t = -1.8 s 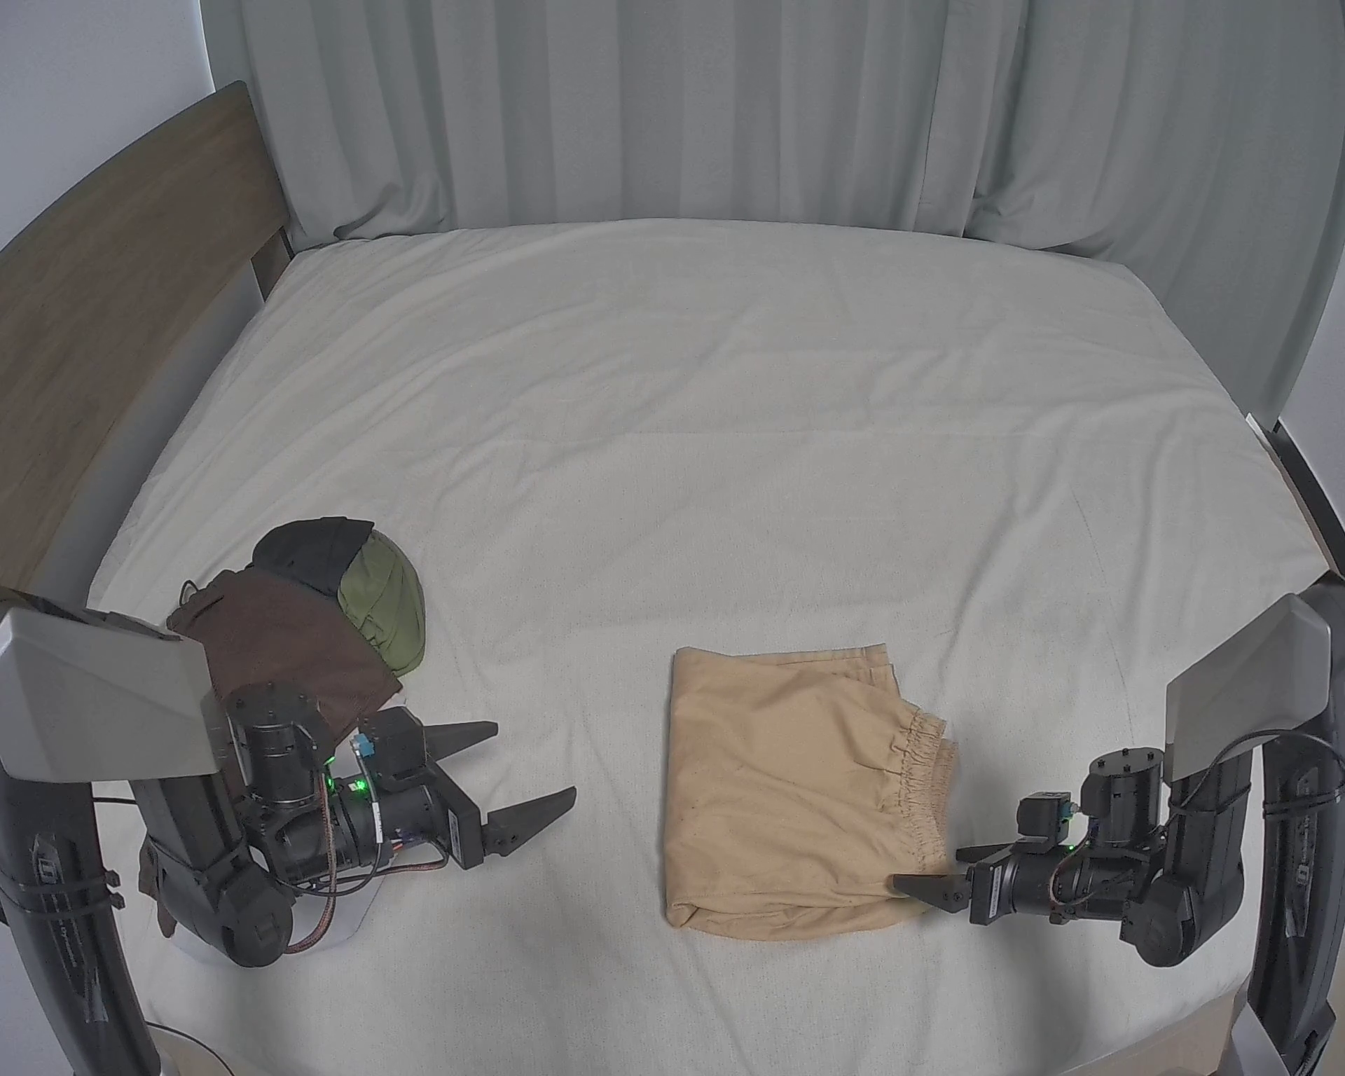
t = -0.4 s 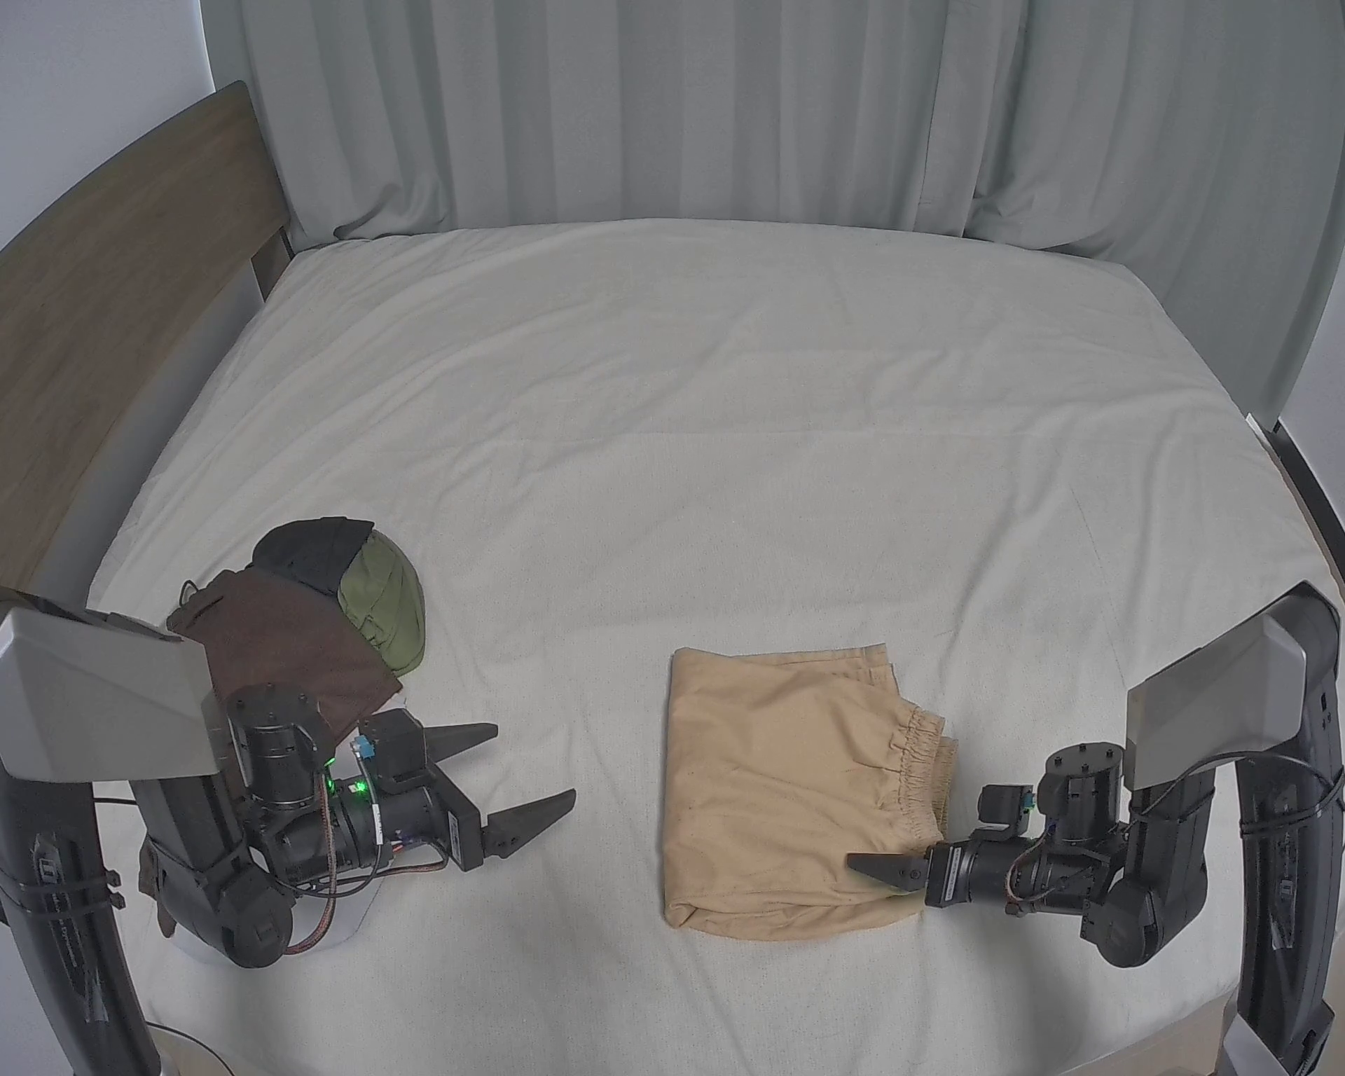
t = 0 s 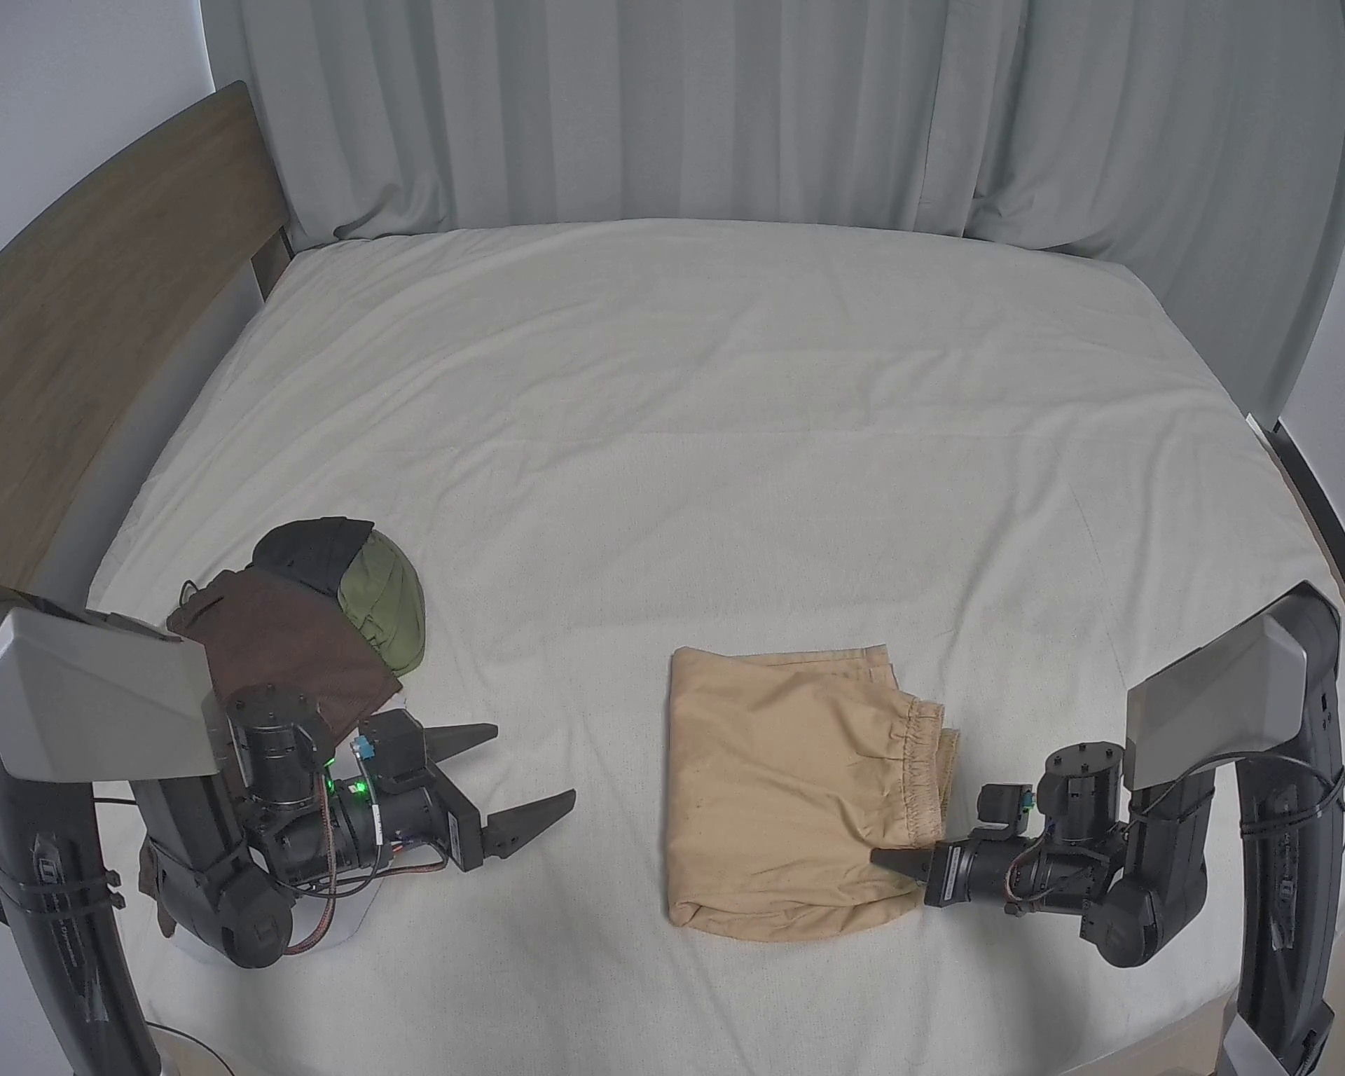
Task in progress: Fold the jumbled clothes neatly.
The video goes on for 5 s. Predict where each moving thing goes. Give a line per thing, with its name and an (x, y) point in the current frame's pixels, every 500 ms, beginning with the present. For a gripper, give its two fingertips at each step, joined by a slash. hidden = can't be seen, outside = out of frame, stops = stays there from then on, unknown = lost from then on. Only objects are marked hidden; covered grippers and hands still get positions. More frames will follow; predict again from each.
tan folded shorts: (799, 794) (799, 794) (794, 790) (791, 789) (785, 788) (773, 780) (768, 739) (752, 660) (738, 572) (747, 545) (750, 509)
robot's right gripper: (876, 851)/(890, 849) (876, 849)/(887, 848) (868, 832)/(879, 829) (863, 823)/(874, 820) (851, 805)/(860, 800) (844, 768)/(850, 761) (846, 700)/(851, 693) (833, 608)/(837, 604) (809, 516)/(814, 516) (809, 495)/(814, 497) (804, 450)/(809, 453)

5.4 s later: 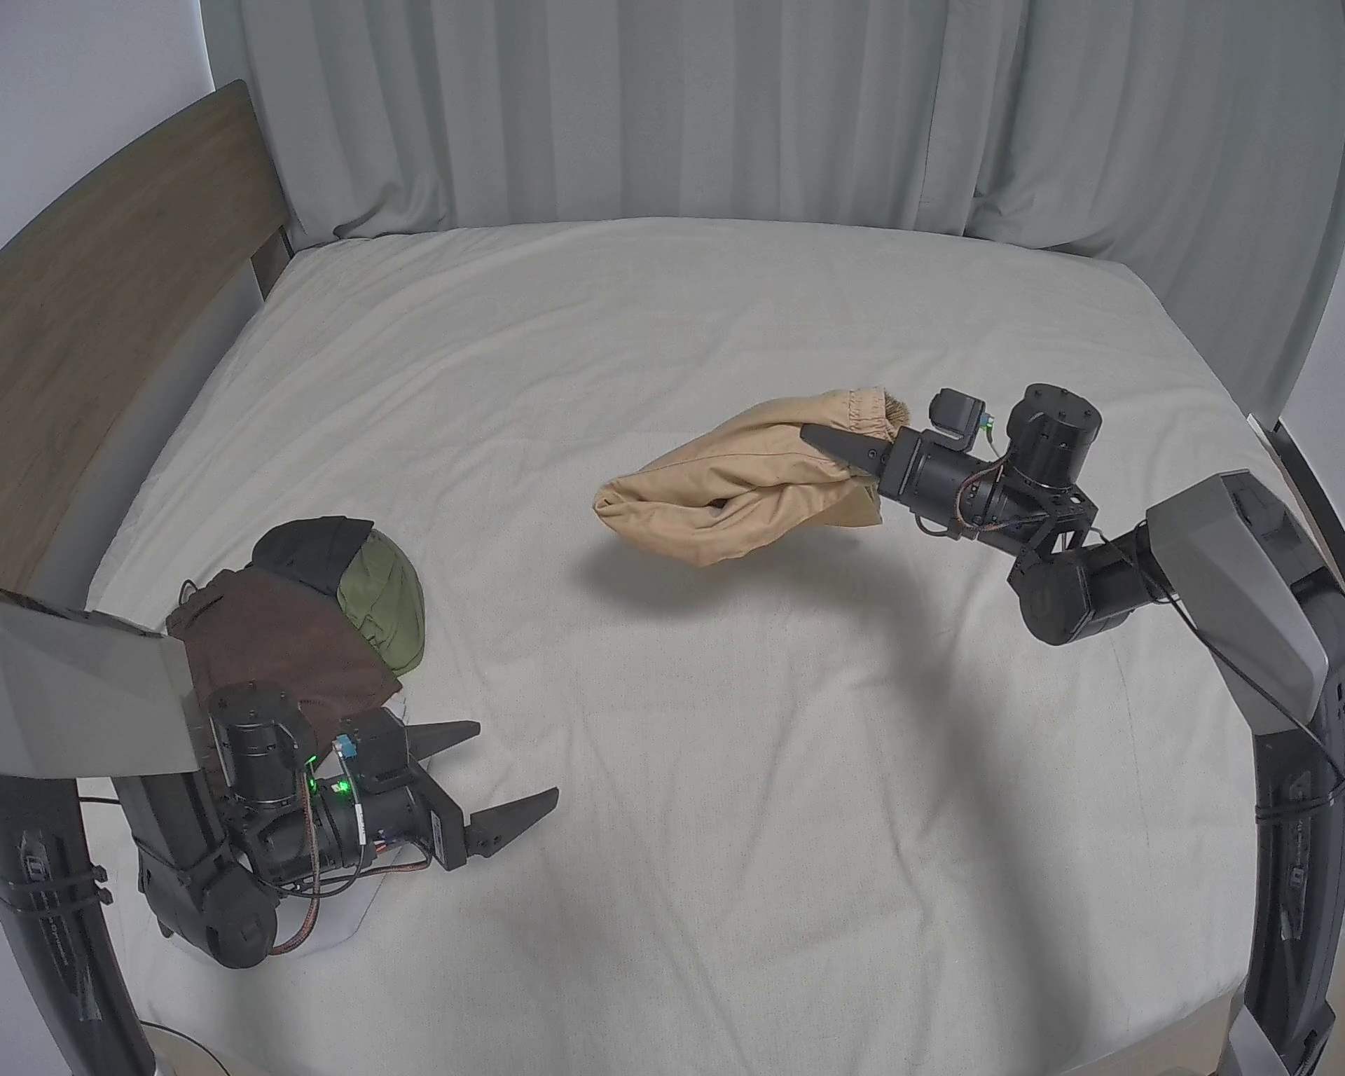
tan folded shorts: (750, 477) (742, 578) (748, 601) (750, 609) stops
robot's left gripper: (480, 731)/(554, 796) (479, 731)/(553, 797) (478, 731)/(552, 796) (478, 730)/(553, 795) (478, 726)/(552, 792) (476, 729)/(550, 795) (476, 728)/(550, 794) (476, 730)/(551, 796) (477, 732)/(552, 798) (519, 727)/(596, 830) (427, 681)/(524, 842)
robot's right gripper: (807, 428)/(812, 431) (807, 558)/(813, 559) (809, 632)/(817, 632) (799, 652)/(814, 651) (814, 665)/(858, 664) (885, 605)/(927, 604) (845, 567)/(889, 562) (802, 611)/(851, 606) (798, 652)/(848, 645) (866, 548)/(925, 524) (1103, 556)/(1159, 491)

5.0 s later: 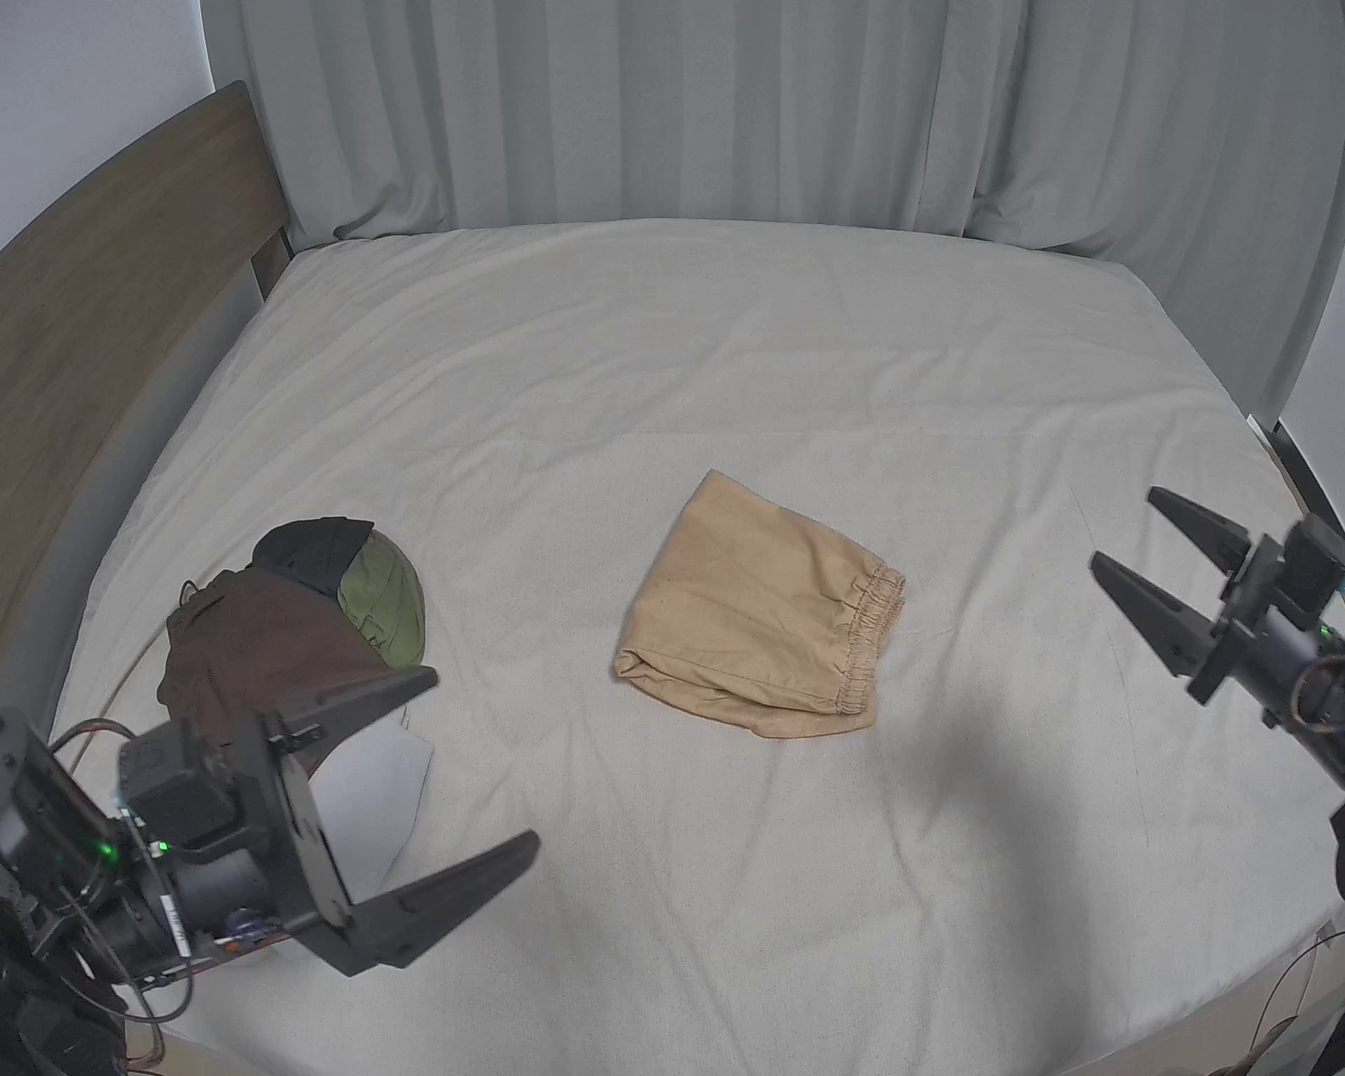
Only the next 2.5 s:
robot's left gripper: (427, 681)/(524, 842) (198, 637)/(281, 779) (120, 818)/(211, 934) (93, 896)/(191, 979) (32, 885)/(113, 919) (49, 896)/(136, 938)
robot's right gripper: (1103, 556)/(1159, 491) (1295, 747)/(1333, 630) (1257, 925)/(1325, 818) (1265, 901)/(1335, 854) stops

